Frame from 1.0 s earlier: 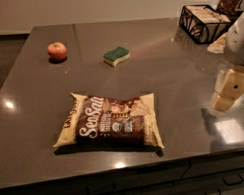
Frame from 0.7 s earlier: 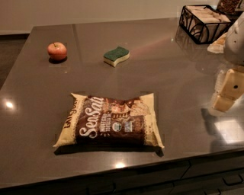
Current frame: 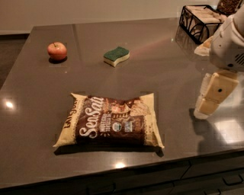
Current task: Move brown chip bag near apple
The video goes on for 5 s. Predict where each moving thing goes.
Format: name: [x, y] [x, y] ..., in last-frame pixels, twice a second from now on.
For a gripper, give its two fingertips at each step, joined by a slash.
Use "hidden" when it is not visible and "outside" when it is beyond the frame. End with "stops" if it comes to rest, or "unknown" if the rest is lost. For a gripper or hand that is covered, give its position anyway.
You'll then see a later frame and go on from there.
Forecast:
brown chip bag: [110, 120] [110, 120] [110, 120] [110, 120] [110, 120] [110, 120] [106, 117] [98, 107] [83, 88] [72, 73] [70, 66]
robot gripper: [199, 116]/[196, 52] [174, 127]/[170, 63] [149, 137]/[146, 75] [137, 144]/[132, 83] [127, 148]/[125, 90] [120, 145]/[120, 98] [115, 130]/[116, 104] [107, 113]/[108, 100] [92, 90]/[95, 81] [80, 74]/[82, 66] [76, 66]/[78, 59]

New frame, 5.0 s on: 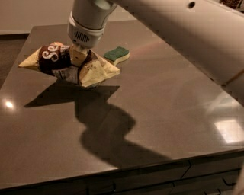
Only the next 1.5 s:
brown chip bag: [70, 66] [78, 60] [87, 58] [86, 61]
robot gripper: [76, 66]/[78, 59] [82, 61]/[84, 54] [89, 58]/[91, 51] [89, 60]/[91, 54]

